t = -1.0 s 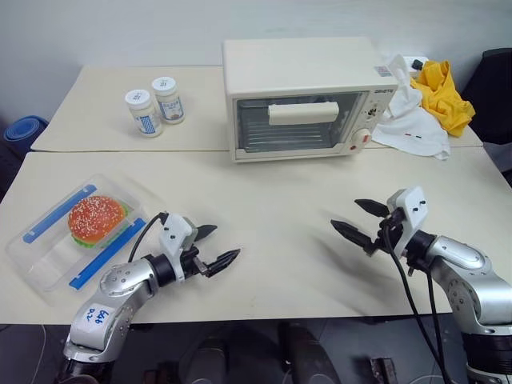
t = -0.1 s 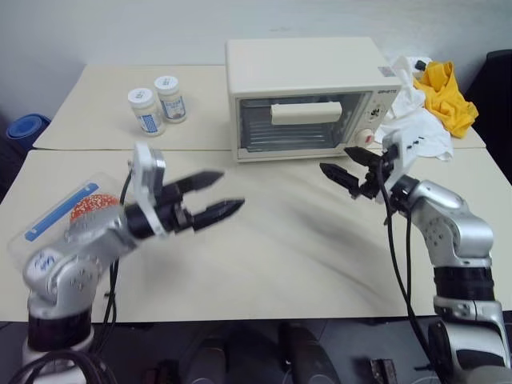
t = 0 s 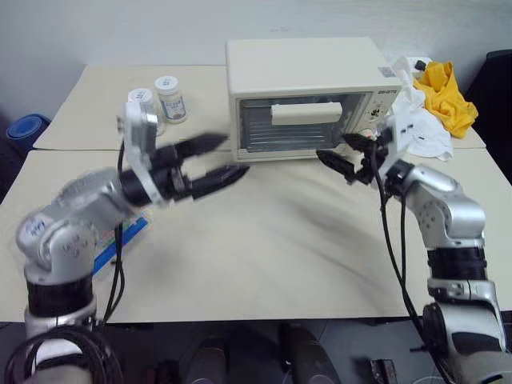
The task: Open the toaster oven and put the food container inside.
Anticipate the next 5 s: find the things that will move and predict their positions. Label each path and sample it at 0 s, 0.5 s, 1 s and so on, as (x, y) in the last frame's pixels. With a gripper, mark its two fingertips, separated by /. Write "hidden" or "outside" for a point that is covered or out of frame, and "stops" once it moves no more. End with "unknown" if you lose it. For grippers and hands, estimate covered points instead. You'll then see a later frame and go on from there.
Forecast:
white toaster oven: (309, 98) (302, 94) (296, 94) (302, 99) (307, 102) (306, 102) (310, 102) (311, 103) (313, 103) (315, 103) (318, 103)
glass oven door with white handle: (298, 125) (292, 122) (289, 154) (286, 172) (290, 187) (290, 190) (292, 190) (293, 190) stops
clear food container with blue clips: (79, 233) (74, 236) (68, 241) (71, 239) (77, 234) (75, 235) (78, 233) (85, 224) (98, 210) (112, 196) (200, 183)
toy hamburger: (98, 219) (94, 222) (86, 226) (90, 224) (96, 221) (94, 222) (97, 220) (105, 213) (119, 201) (133, 189) (214, 180)
left gripper: (229, 136)/(250, 167) (245, 130)/(263, 165) (225, 96)/(248, 121) (245, 138)/(252, 149) (255, 185)/(259, 189) (201, 188)/(210, 201) (55, 225)/(56, 231) (22, 231)/(22, 237) (48, 218)/(48, 225) (73, 205)/(73, 214) (161, 179)/(160, 189)
right gripper: (342, 135)/(315, 151) (331, 114)/(305, 131) (324, 156)/(300, 178) (332, 183)/(311, 209) (354, 208)/(337, 239) (333, 188)/(325, 222) (293, 181)/(295, 215) (293, 181)/(296, 215) (308, 183)/(308, 218) (322, 184)/(320, 220) (345, 184)/(335, 220)

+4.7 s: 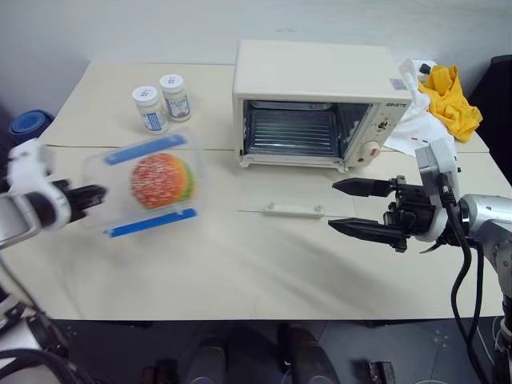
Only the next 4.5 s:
white toaster oven: (318, 103) (318, 103) (318, 103) (319, 105) (318, 106) (317, 104) (315, 102) (308, 103) stops
glass oven door with white handle: (297, 190) (297, 190) (297, 190) (298, 191) (297, 192) (296, 191) (295, 190) (290, 189) (292, 164) (294, 129)
clear food container with blue clips: (144, 185) (237, 181) (294, 179) (298, 180) (299, 166) (298, 138) (294, 130) (289, 130) stops
toy hamburger: (162, 181) (250, 180) (306, 180) (310, 182) (311, 168) (310, 137) (306, 125) (300, 126) stops
left gripper: (106, 189)/(104, 200) (197, 172)/(197, 181) (257, 149)/(259, 156) (249, 191)/(251, 196) (254, 202)/(255, 206) (274, 154)/(275, 158) (244, 154)/(246, 164) (195, 174)/(199, 202) (186, 164)/(190, 202) (168, 145)/(176, 182)
right gripper: (332, 186)/(328, 222) (354, 183)/(341, 218) (369, 185)/(350, 218) (346, 208)/(337, 224) (325, 202)/(325, 204) (322, 156)/(321, 158) (326, 176)/(325, 179) (334, 226)/(333, 228) (364, 185)/(357, 195) (420, 146)/(398, 174)

